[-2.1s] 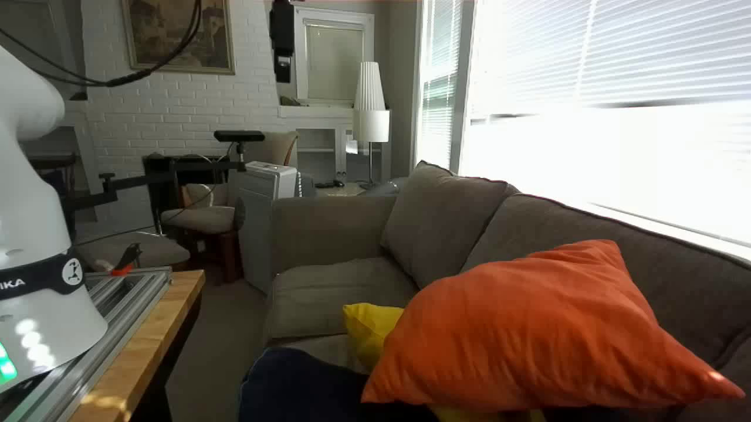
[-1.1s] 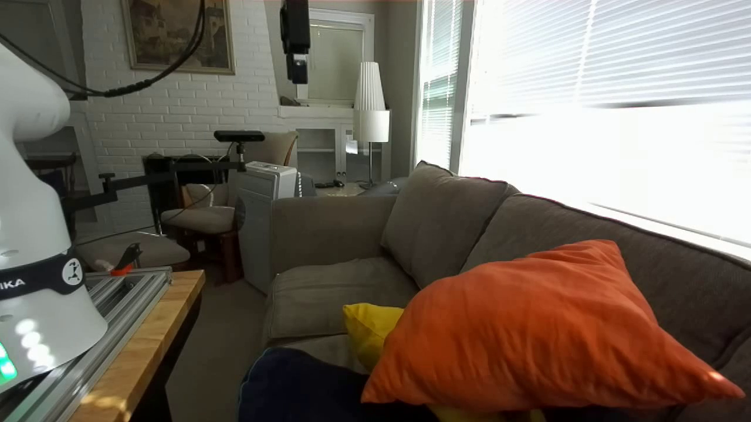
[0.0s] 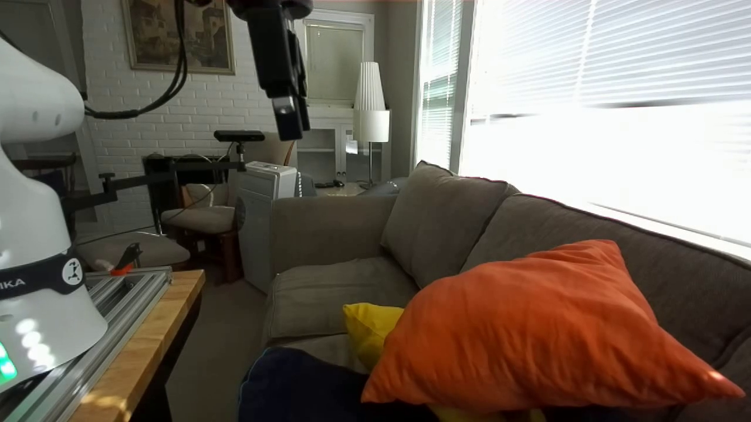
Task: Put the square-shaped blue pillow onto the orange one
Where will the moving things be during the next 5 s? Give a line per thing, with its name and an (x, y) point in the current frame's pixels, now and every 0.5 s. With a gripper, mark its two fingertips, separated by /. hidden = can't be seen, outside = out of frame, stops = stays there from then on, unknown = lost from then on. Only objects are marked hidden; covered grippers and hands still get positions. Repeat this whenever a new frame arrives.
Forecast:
gripper: (291, 138)/(302, 132) (244, 127)/(288, 128) (284, 105)/(299, 122) (336, 93)/(336, 132) (401, 137)/(386, 163) (394, 269)/(387, 245) (389, 300)/(384, 264) (416, 397)/(405, 316) outside/(482, 341) outside/(531, 352) outside/(546, 382)

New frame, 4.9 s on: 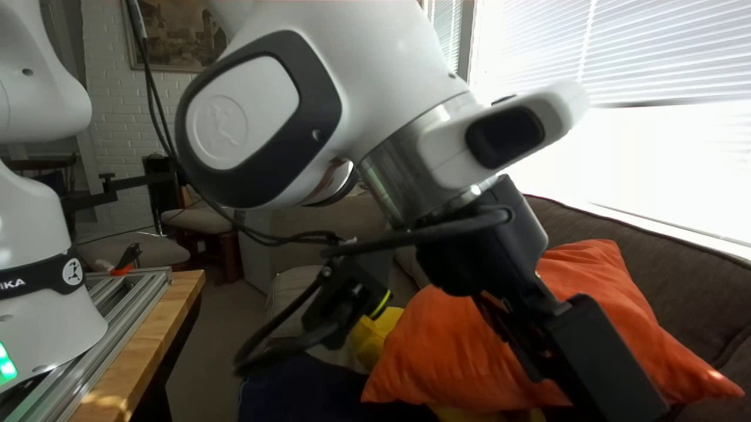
gripper: outside/(545, 377) outside/(555, 417) outside outside outside outside outside outside outside outside outside

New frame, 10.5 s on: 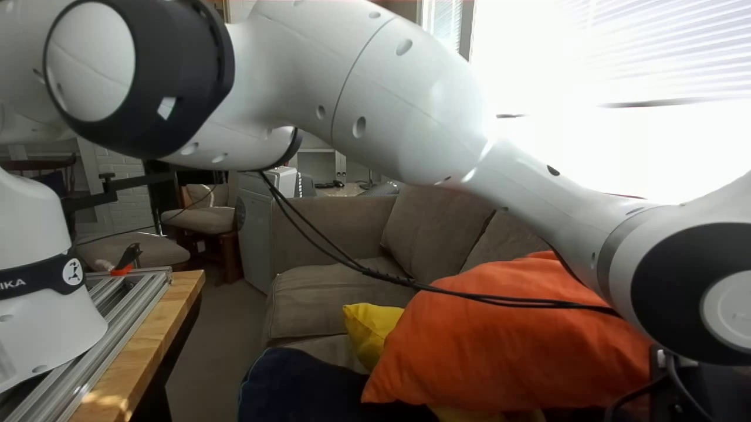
square dark blue pillow: hidden hidden (686, 415) (701, 405) (720, 391) hidden hidden hidden (720, 312) (696, 294) (672, 274)
orange pillow: (535, 336) (535, 336) (535, 335) (535, 334) (534, 334) (534, 334) (534, 334) (530, 334) (526, 333) (513, 331) (493, 328)

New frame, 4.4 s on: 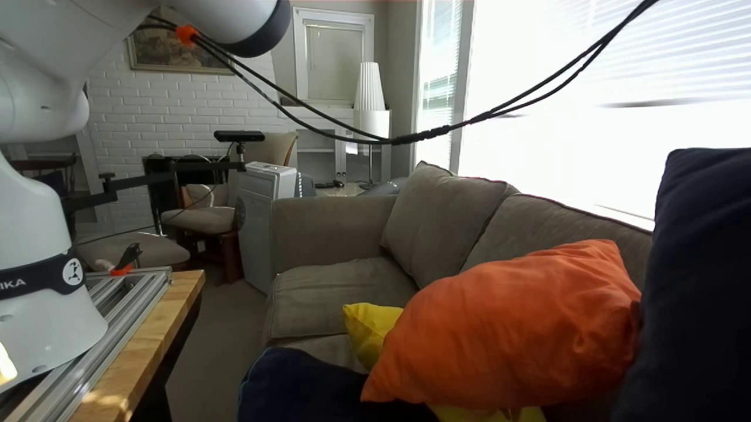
square dark blue pillow: (702, 298) (675, 278) (662, 257) (650, 233) (642, 211) (629, 214) (615, 250) (605, 257) (596, 261) (588, 271) (586, 287)
orange pillow: (518, 332) (497, 328) (479, 324) (464, 319) (452, 311) (444, 315) (439, 328) (438, 330) (438, 333) (439, 340) (442, 353)
gripper: outside outside outside outside outside (673, 27)/(668, 31) (619, 110)/(615, 112) (589, 131)/(585, 132) (564, 137)/(559, 138) (524, 172)/(521, 172) (496, 201)/(493, 200)

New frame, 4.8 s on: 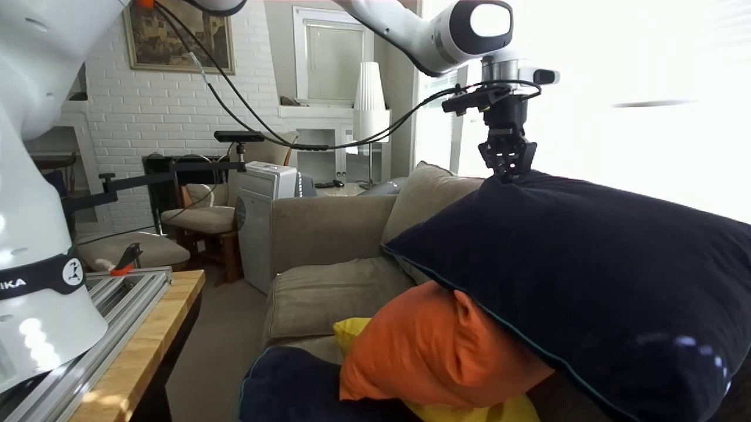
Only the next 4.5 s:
square dark blue pillow: (587, 281) (584, 295) (580, 302) (566, 288) (573, 299) (581, 311) (586, 326) (590, 339) (595, 341) (602, 340)
orange pillow: (440, 347) (446, 362) (452, 372) (447, 368) (448, 371) stops
yellow pillow: (431, 376) (426, 377) (422, 379) (420, 379) (417, 378) (414, 376) stops
gripper: (506, 191)/(503, 191) (486, 217)/(484, 216) (471, 239)/(468, 238) (456, 226)/(453, 225) (459, 230)/(457, 228) (458, 257)/(456, 255) (459, 279)/(456, 277) (459, 293)/(457, 291) (462, 296)/(457, 293) (470, 300)/(450, 291)

